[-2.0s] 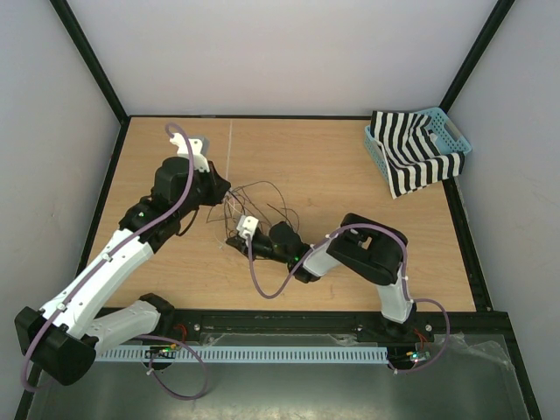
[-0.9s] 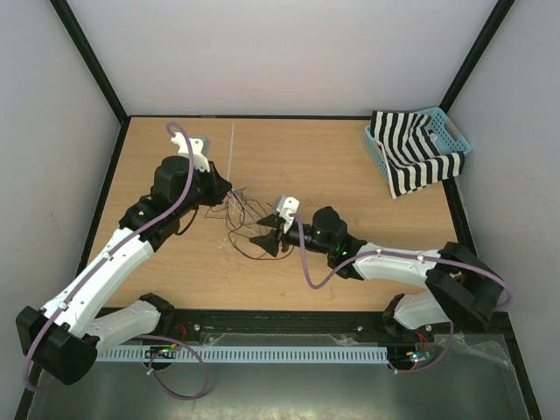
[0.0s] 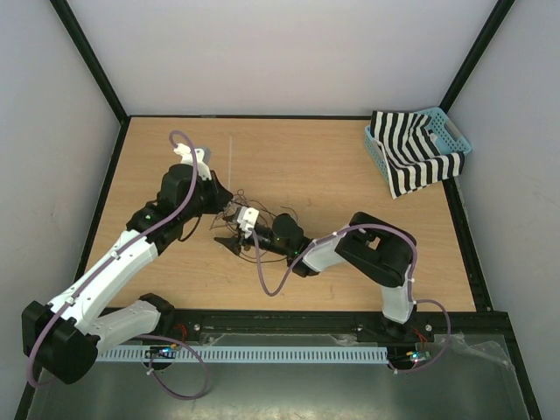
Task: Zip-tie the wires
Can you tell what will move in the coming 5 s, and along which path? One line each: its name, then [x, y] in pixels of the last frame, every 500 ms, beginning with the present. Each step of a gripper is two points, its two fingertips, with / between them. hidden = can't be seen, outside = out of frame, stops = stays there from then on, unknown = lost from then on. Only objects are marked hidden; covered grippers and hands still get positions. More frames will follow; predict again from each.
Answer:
white zip tie: [229, 173] [234, 174] [234, 174] [235, 170] [236, 164] [236, 163] [233, 162] [234, 164] stops
robot's right gripper: [215, 237]/[222, 218] [213, 226]/[219, 211] [215, 223]/[215, 223] [228, 241]/[228, 241] [233, 260]/[233, 260] [230, 261]/[233, 249] [243, 250]/[251, 231] [246, 215]/[260, 186] [237, 214]/[245, 185] [234, 211]/[238, 191] [238, 208]/[239, 202]

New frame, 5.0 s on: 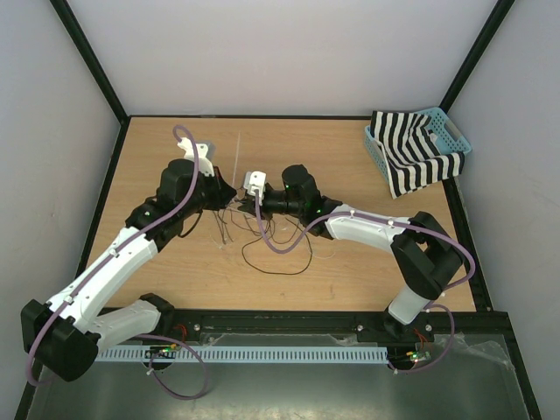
white zip tie: [236, 168] [228, 167] [220, 167] [218, 167] [221, 169] [222, 170] [223, 171] [226, 171] [229, 171] [230, 169] [230, 166]
robot's left gripper: [233, 190]/[234, 190] [228, 190]/[229, 190] [218, 190]/[219, 190] [216, 190]/[217, 190] [220, 192]/[221, 192] [221, 193]/[222, 193] [222, 193]/[223, 193] [225, 194]/[226, 194] [228, 195]/[229, 195] stops
robot's right gripper: [238, 207]/[239, 203] [242, 201]/[242, 201] [246, 197]/[246, 197] [246, 200]/[246, 199] [244, 209]/[249, 188] [241, 243]/[241, 225] [224, 236]/[224, 225] [222, 224]/[223, 212] [218, 221]/[220, 207] [219, 218]/[222, 205] [219, 215]/[220, 210]

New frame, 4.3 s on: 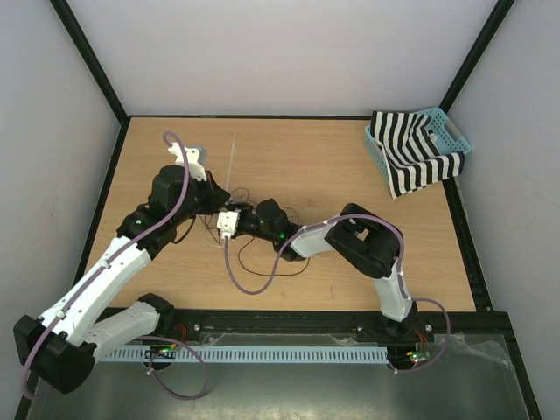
white zip tie: [230, 170] [230, 167] [229, 164] stops
robot's left gripper: [228, 194]/[229, 194] [229, 191]/[230, 191] [229, 189]/[230, 189] [228, 185]/[229, 185] stops
robot's right gripper: [217, 218]/[220, 205] [219, 216]/[221, 207] [221, 216]/[221, 216] [226, 230]/[226, 230] [229, 234]/[229, 234] [231, 229]/[233, 221] [252, 244]/[256, 230] [255, 244]/[261, 229] [256, 241]/[262, 226] [257, 247]/[259, 232] [247, 258]/[245, 248]

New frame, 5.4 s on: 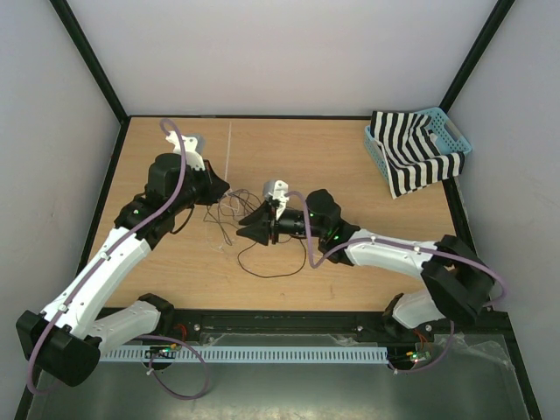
robot's right gripper: [236, 232]/[238, 223] [235, 213]/[241, 204] [237, 208]/[243, 201] [243, 212]/[243, 212] [252, 214]/[252, 214] [263, 207]/[263, 207] [282, 202]/[282, 202] [298, 197]/[298, 197] [311, 194]/[311, 194] [311, 196]/[314, 195] [289, 196]/[297, 189]

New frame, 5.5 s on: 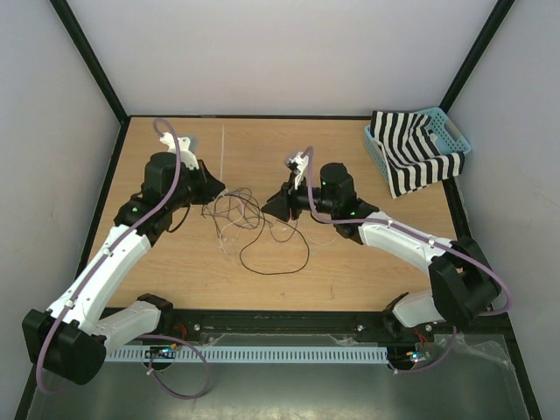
robot's right gripper: [262, 208]/[267, 201] [254, 202]/[258, 197] [252, 202]/[254, 198] [251, 195]/[255, 190] [249, 197]/[252, 192] [251, 199]/[251, 199] [263, 184]/[263, 184] [259, 194]/[259, 194] [253, 199]/[253, 199] [261, 183]/[261, 183] [264, 179]/[264, 179]

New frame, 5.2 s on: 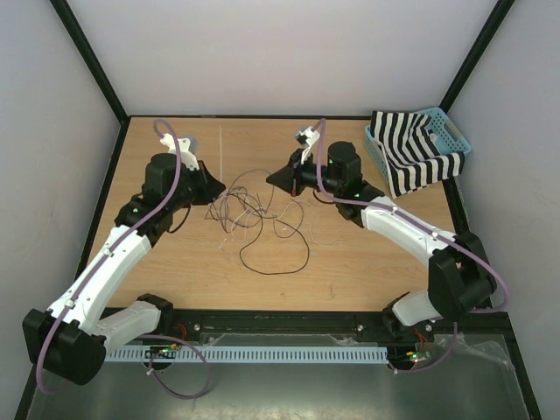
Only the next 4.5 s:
robot's right gripper: [268, 178]/[268, 178] [275, 174]/[275, 174] [282, 171]/[282, 171] [290, 169]/[290, 169] [283, 186]/[283, 185] [282, 184]/[290, 179] [265, 189]/[271, 182] [251, 184]/[257, 177] [236, 167]/[244, 164] [224, 177]/[227, 176]

